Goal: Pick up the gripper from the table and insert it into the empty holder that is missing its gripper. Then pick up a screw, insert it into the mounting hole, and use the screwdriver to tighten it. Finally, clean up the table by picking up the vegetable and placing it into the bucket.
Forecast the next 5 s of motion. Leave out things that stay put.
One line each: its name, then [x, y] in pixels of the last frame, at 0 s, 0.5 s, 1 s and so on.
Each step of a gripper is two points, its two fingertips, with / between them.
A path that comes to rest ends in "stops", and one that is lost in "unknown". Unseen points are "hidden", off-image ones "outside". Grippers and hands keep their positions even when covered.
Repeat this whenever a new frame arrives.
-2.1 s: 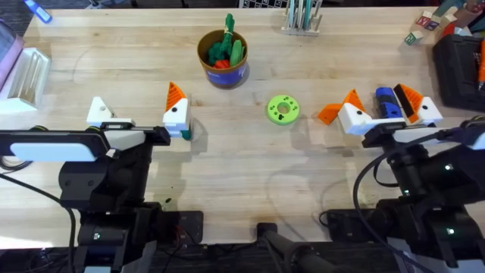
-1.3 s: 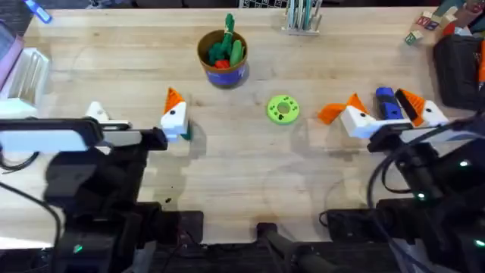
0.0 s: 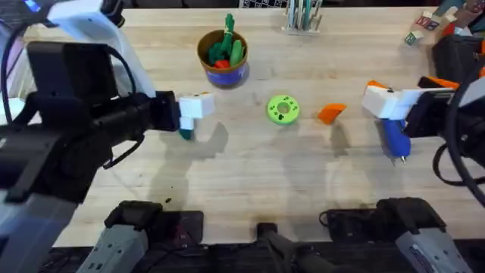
left gripper: [133, 97]/[208, 93] [164, 46]/[247, 68] [161, 33]/[249, 52] [153, 43]/[246, 78] [177, 87]/[246, 119] [180, 90]/[248, 122] [183, 94]/[249, 125] [186, 97]/[250, 127] stops
right gripper: [369, 81]/[424, 77] [369, 81]/[424, 77] [369, 81]/[424, 77] [369, 81]/[424, 77] [369, 81]/[424, 77] [369, 81]/[424, 77] [369, 81]/[424, 77] [369, 81]/[424, 77] [344, 100]/[381, 89] [320, 118]/[338, 102] [326, 118]/[334, 109]

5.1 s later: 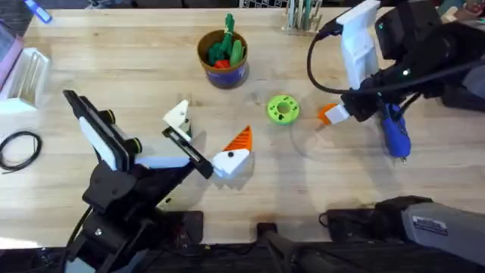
orange gripper finger: [330, 114] [333, 99] [279, 71] [234, 109] [224, 118] [215, 120] [209, 122] [207, 119] [205, 117] [209, 118] [211, 119]
left gripper: [187, 100]/[249, 125] [187, 100]/[249, 125] [188, 100]/[250, 126] [194, 102]/[255, 133] [201, 104]/[260, 142] [201, 104]/[259, 141] [202, 105]/[260, 142] [199, 104]/[258, 139] [197, 103]/[257, 136] [217, 108]/[259, 140] [232, 112]/[262, 144]
right gripper: [327, 118]/[333, 111] [327, 103]/[332, 97] [284, 72]/[285, 66] [241, 111]/[240, 105] [232, 118]/[231, 112] [222, 119]/[221, 113] [214, 120]/[214, 115] [210, 115]/[211, 115] [206, 111]/[209, 115] [209, 101]/[217, 114] [223, 100]/[234, 112]

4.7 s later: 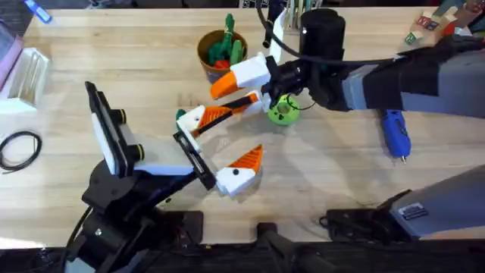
right gripper: [212, 96]/[223, 114] [230, 103]/[241, 111] [249, 111]/[260, 109] [267, 119]/[279, 107] [274, 121]/[281, 113] [276, 123]/[280, 118] [274, 125]/[278, 121] [273, 127]/[276, 124] [273, 128]/[276, 125] [271, 114]/[274, 112] [269, 93]/[271, 90]

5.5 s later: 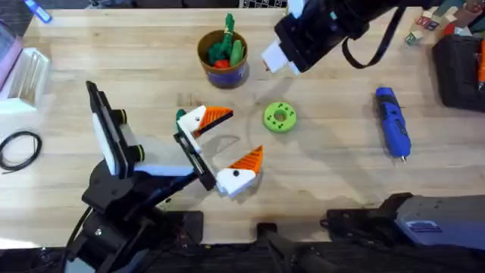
right gripper: [266, 71]/[268, 69] [220, 86]/[222, 83] [194, 109]/[196, 107] [195, 120]/[197, 118] [195, 120]/[197, 118] [196, 121]/[198, 118] [195, 119]/[197, 117] [195, 120]/[198, 117] [195, 118]/[197, 107] [195, 115]/[197, 94] [195, 112]/[196, 81]

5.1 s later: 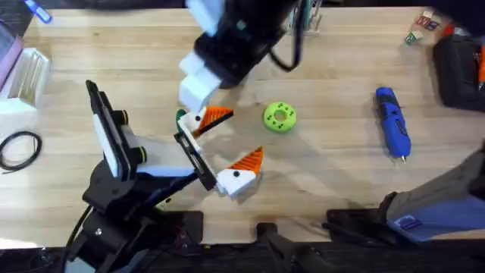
orange gripper finger: [211, 119] [211, 119] [214, 122] [224, 134] stops
small black screw: [198, 118] [198, 118] [200, 121] [209, 135] stops
blue electric screwdriver: [393, 124] hidden hidden [393, 124] [393, 124] [393, 124] [393, 124] [393, 124] [398, 117] [415, 99] [428, 58]
left gripper: [233, 112]/[262, 146] [233, 112]/[262, 146] [236, 115]/[259, 143] [245, 127]/[248, 130] stops
right gripper: [196, 111]/[196, 79] [255, 127]/[271, 95] [304, 148]/[330, 113] [309, 175]/[327, 130] [316, 155]/[337, 114] [351, 106]/[375, 90] [367, 105]/[394, 92] [364, 112]/[393, 101] [377, 104]/[398, 98] [399, 81]/[422, 79] [433, 20]/[455, 27]

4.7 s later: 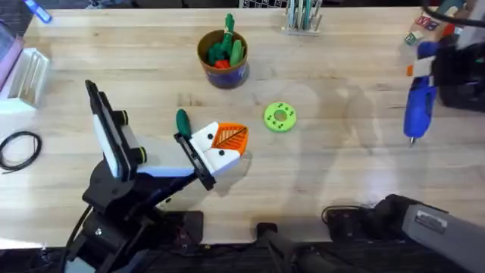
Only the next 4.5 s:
blue electric screwdriver: [421, 92] [406, 45] [289, 41] [217, 52] [208, 55] [204, 56] stops
right gripper: [408, 71]/[432, 71] [415, 4]/[434, 10] [284, 14]/[295, 5] [197, 48]/[201, 29] [188, 51]/[189, 37] [184, 53]/[185, 41] [180, 56]/[182, 45] stops

